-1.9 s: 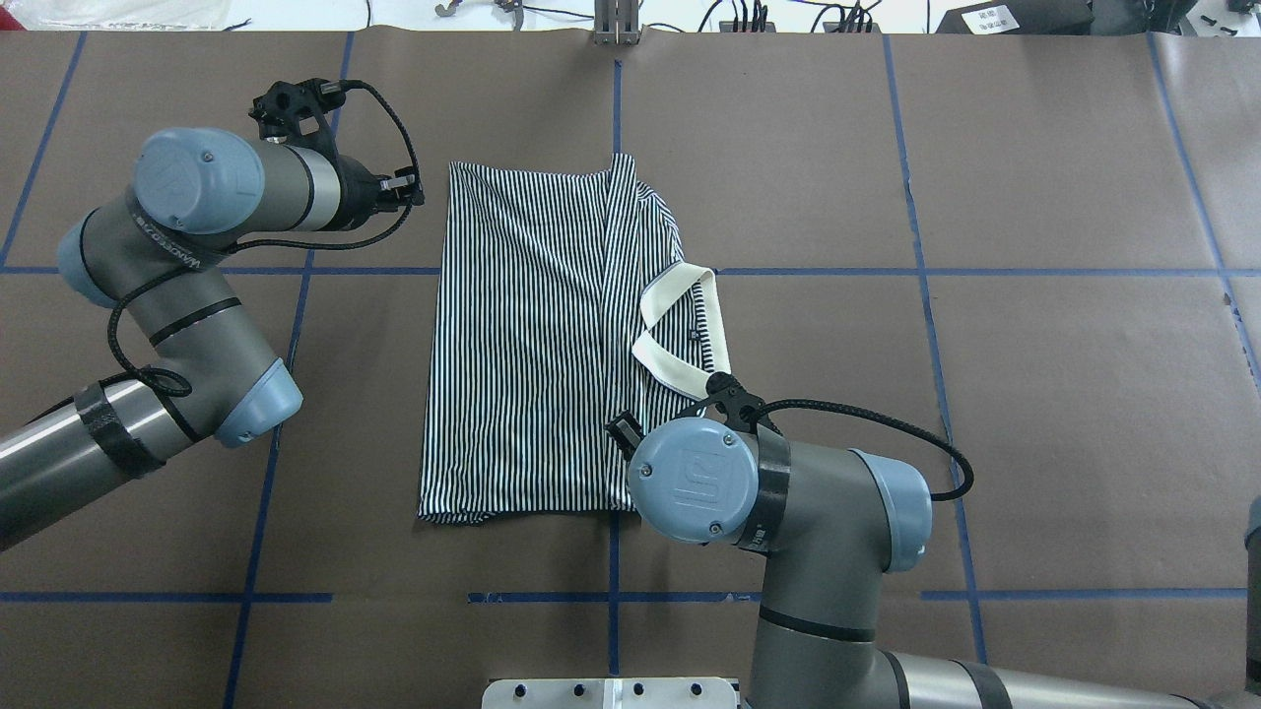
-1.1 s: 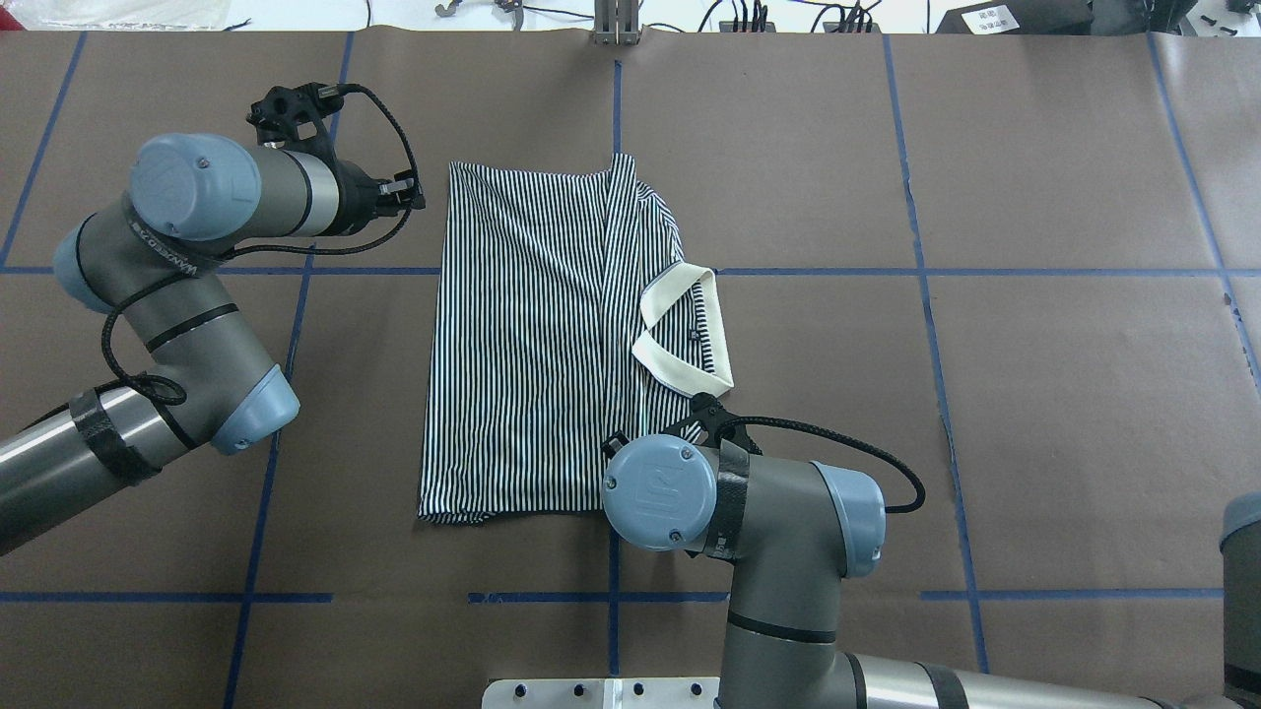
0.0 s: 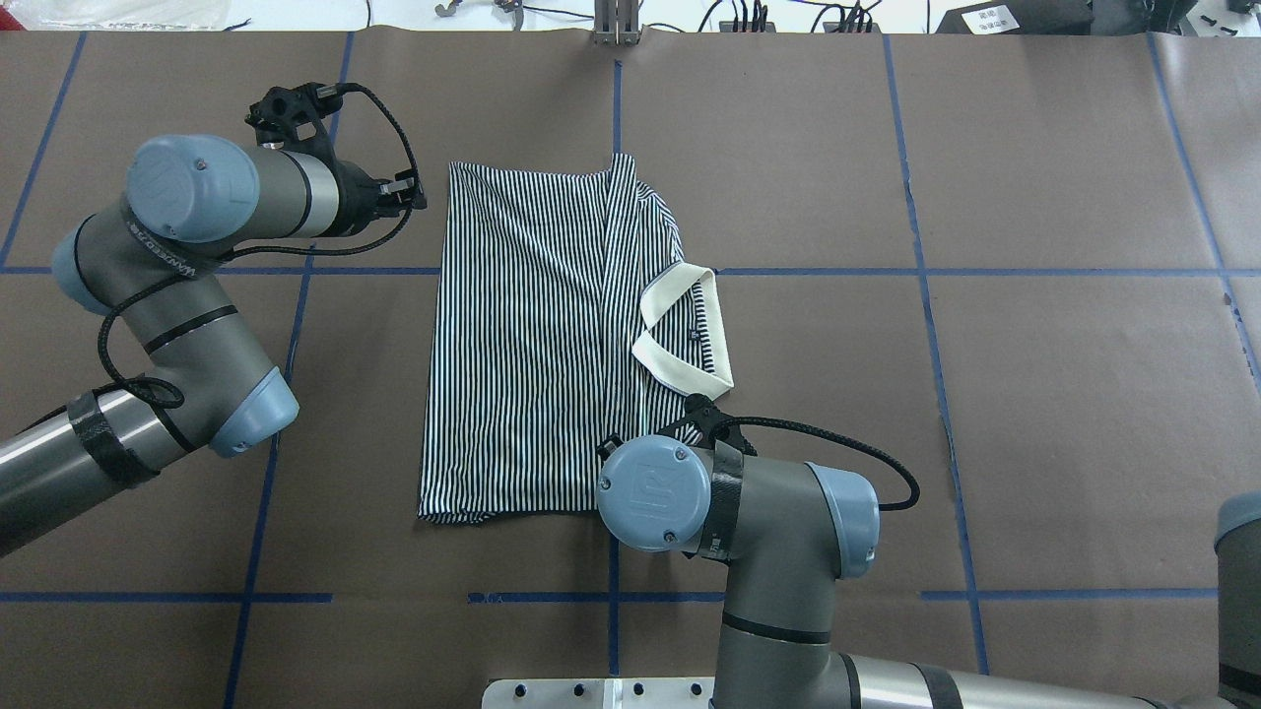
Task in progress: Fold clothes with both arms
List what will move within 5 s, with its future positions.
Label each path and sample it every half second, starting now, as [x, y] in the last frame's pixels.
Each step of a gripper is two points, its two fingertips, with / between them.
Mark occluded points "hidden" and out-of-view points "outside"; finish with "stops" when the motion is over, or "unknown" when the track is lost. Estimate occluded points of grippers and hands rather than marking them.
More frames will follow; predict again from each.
striped shirt with white collar: [564, 347] [564, 347] [564, 349] [565, 353] [571, 362] [572, 364] [573, 366] [573, 366] [573, 366] [573, 366] [583, 387]
robot's left gripper: [397, 208]/[422, 201] [388, 215]/[414, 207] [386, 216]/[411, 208] [406, 259]/[431, 250] [414, 444]/[441, 430] [421, 549]/[449, 534] [439, 556]/[467, 542] [440, 554]/[467, 541] [429, 556]/[456, 543] [451, 550]/[452, 549] [456, 543]/[457, 543]
robot's right gripper: [632, 474]/[670, 519] [635, 480]/[668, 517] [647, 500]/[650, 504] [650, 510]/[651, 512] [666, 516]/[667, 517] [667, 516]/[669, 518] [670, 517]/[671, 519] [669, 517]/[670, 519] [668, 518]/[669, 519] [668, 517]/[669, 519] [677, 523]/[678, 524]

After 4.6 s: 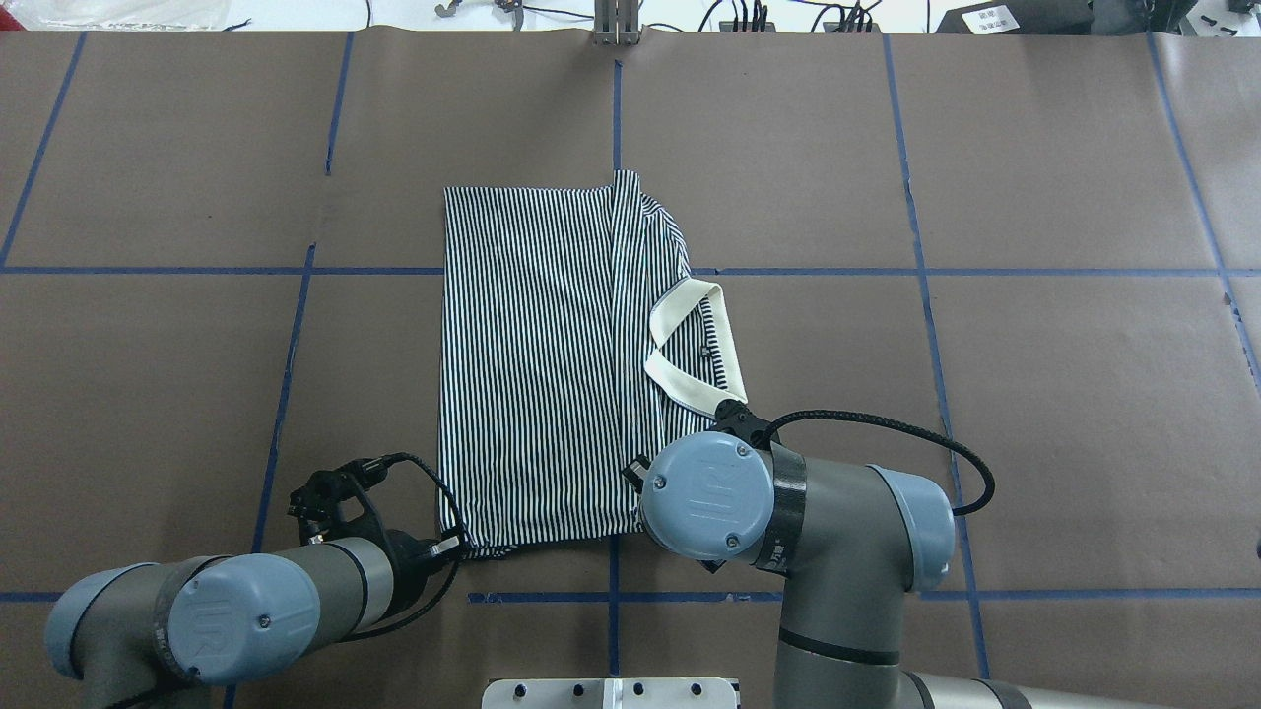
striped shirt with white collar: [573, 366] [585, 392] [597, 413] [597, 375] [598, 350] [597, 338] stops
robot's left gripper: [454, 549]/[454, 549] [454, 542]/[455, 542] [454, 544]/[454, 543] [474, 409]/[474, 409] [462, 316]/[463, 316] [462, 255]/[463, 255] [427, 180]/[448, 174] [412, 194]/[441, 187] [195, 169]/[227, 176] outside outside
robot's right gripper: [668, 517]/[669, 519] [683, 529]/[684, 531] [710, 547]/[711, 549] [714, 417]/[715, 419] [682, 297]/[683, 298] [666, 248]/[668, 249] [642, 177]/[678, 197] [683, 146]/[746, 178] [918, 145]/[988, 164] [1213, 193]/outside outside

